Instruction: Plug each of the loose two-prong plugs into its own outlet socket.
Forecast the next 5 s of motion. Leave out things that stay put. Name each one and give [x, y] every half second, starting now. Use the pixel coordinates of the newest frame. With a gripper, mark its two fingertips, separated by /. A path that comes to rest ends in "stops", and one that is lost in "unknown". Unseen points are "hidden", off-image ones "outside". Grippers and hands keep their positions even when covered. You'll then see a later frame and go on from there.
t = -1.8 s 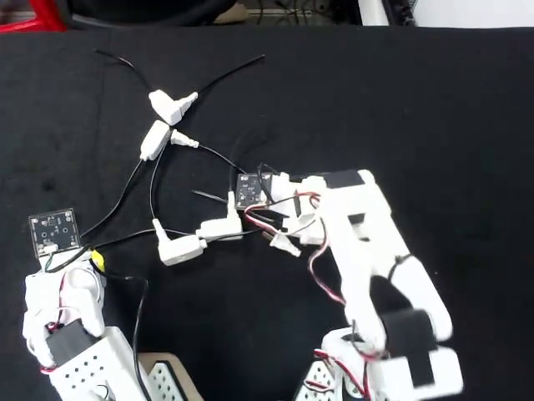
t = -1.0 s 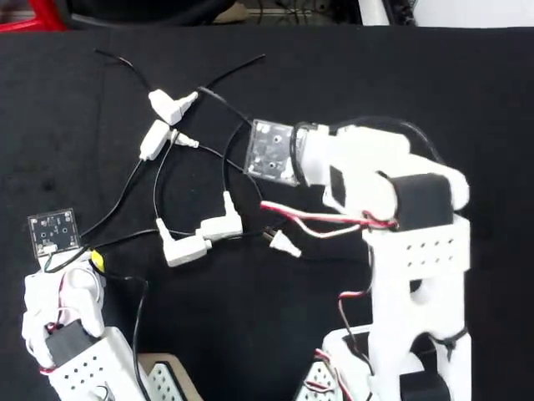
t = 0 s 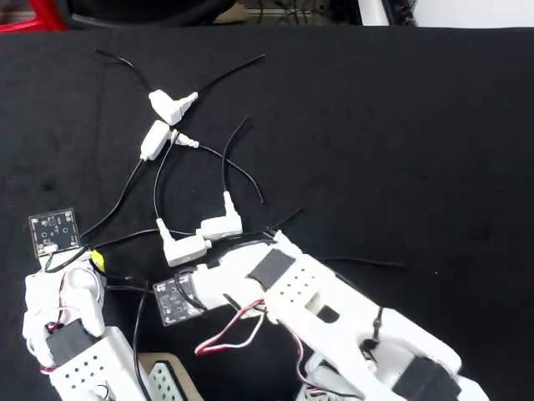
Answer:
white two-prong plug with black cord: hidden hidden hidden hidden hidden [288, 244] [294, 248] [293, 256] [291, 256] [304, 239] [316, 236]
right gripper: [239, 294]/[231, 271] [241, 294]/[233, 268] [265, 276]/[267, 248] [275, 268]/[276, 241] [285, 261]/[284, 234] [297, 254]/[301, 229] [300, 250]/[317, 237] [290, 249]/[310, 256] [289, 248]/[302, 255] [301, 233]/[313, 238] [310, 233]/[324, 235]

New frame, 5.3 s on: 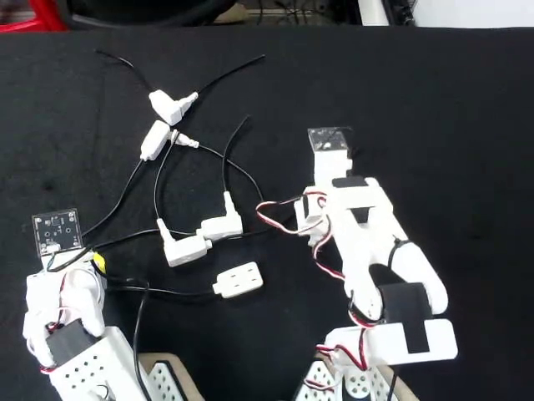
white two-prong plug with black cord: [316, 236] hidden hidden [275, 207] [218, 190] [207, 199] [205, 206] [204, 212] hidden hidden hidden
left gripper: [88, 255]/[98, 256] [88, 255]/[98, 256] [88, 255]/[98, 256] [96, 251]/[106, 253] [128, 238]/[143, 242] [164, 227]/[187, 235] [172, 229]/[199, 237] [171, 228]/[194, 223] [163, 233]/[183, 226] [151, 243]/[167, 240] [138, 253]/[151, 254]
right gripper: [310, 233]/[324, 235] [313, 235]/[326, 236] [307, 225]/[320, 225] [267, 208]/[282, 204] [206, 192]/[225, 187] [195, 197]/[213, 194] [191, 203]/[208, 199] [192, 208]/[212, 204] [204, 221]/[223, 217] [223, 240]/[239, 234] [243, 258]/[256, 251]

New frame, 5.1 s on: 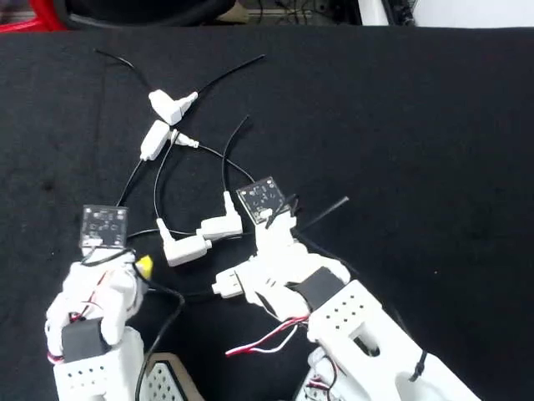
white two-prong plug with black cord: hidden hidden [244, 261] [243, 263] [242, 265] hidden hidden [259, 260] [259, 261] [258, 261] [253, 242]
white outlet socket with black cord: [238, 280] [236, 284] [235, 287] [235, 290] stops
left gripper: [135, 255]/[148, 257] [129, 254]/[141, 256] [124, 253]/[135, 254] [123, 252]/[133, 254] stops
right gripper: [247, 261]/[259, 255] [241, 264]/[255, 254] [236, 266]/[250, 253] [234, 269]/[247, 256] [238, 274]/[251, 262] [249, 276]/[262, 263] [252, 266]/[267, 256] [251, 253]/[270, 250] [251, 253]/[270, 254] [251, 253]/[268, 256] [246, 237]/[262, 236]

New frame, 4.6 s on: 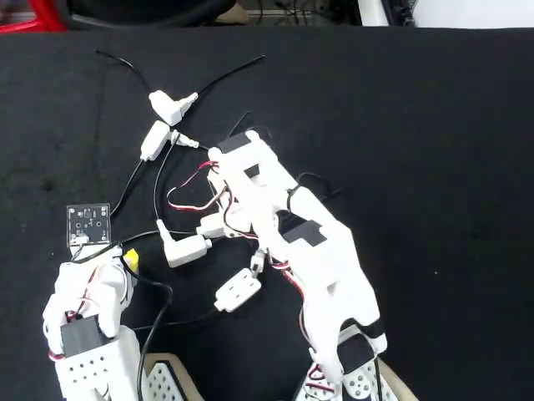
white two-prong plug with black cord: [258, 261] [252, 238] [229, 239] [256, 251] [291, 251] [304, 246] [318, 240] [315, 240] [315, 240] [316, 238] [318, 255]
left gripper: [123, 249]/[133, 250] [123, 249]/[133, 250] [129, 248]/[140, 249] [133, 250]/[144, 252] [134, 253]/[144, 255] stops
right gripper: [251, 253]/[267, 256] [245, 233]/[260, 231] [221, 237]/[237, 231] [247, 252]/[260, 242] [282, 254]/[294, 242] [299, 250]/[308, 237] [315, 246]/[322, 231] [313, 248]/[319, 230] [313, 248]/[319, 230] [318, 246]/[322, 231] [320, 261]/[323, 247]

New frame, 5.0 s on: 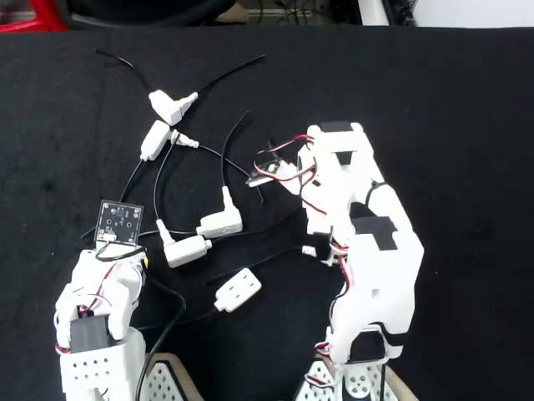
white two-prong plug with black cord: [318, 255] hidden hidden hidden hidden hidden hidden hidden hidden [255, 260] [251, 274]
left gripper: [135, 256]/[145, 259] [132, 249]/[142, 251] [129, 241]/[139, 243] [137, 215]/[161, 233] [145, 206]/[177, 229] [152, 213]/[186, 234] [156, 221]/[186, 236] [146, 226]/[157, 225] [115, 246]/[125, 247] [112, 241]/[122, 243] [112, 241]/[122, 242]
right gripper: [320, 261]/[323, 247] [287, 238]/[293, 224] [255, 214]/[262, 200] [202, 225]/[208, 210] [177, 235]/[182, 220] [180, 240]/[186, 225] [197, 245]/[204, 231] [244, 249]/[253, 236] [249, 255]/[259, 244] [245, 258]/[259, 250] [241, 274]/[255, 265]

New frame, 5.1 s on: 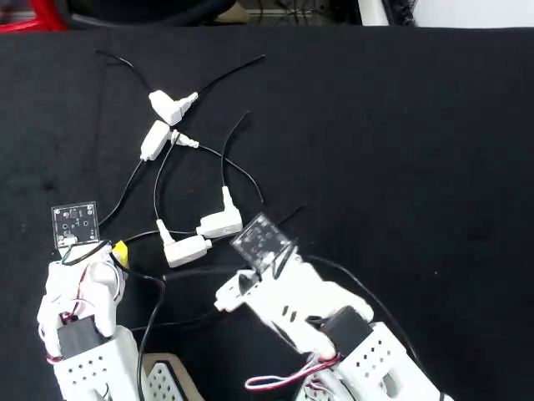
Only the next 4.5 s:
white two-prong plug with black cord: [250, 277] [254, 271] [251, 266] hidden [247, 266] [254, 263] [261, 268] [258, 274] [256, 279] [255, 280]
right gripper: [240, 278]/[254, 269] [244, 272]/[259, 262] [242, 269]/[258, 259] [248, 270]/[263, 262] [235, 268]/[253, 257] [244, 266]/[261, 255] [250, 273]/[266, 263] [248, 278]/[264, 268] [245, 283]/[262, 273] [244, 284]/[261, 274]

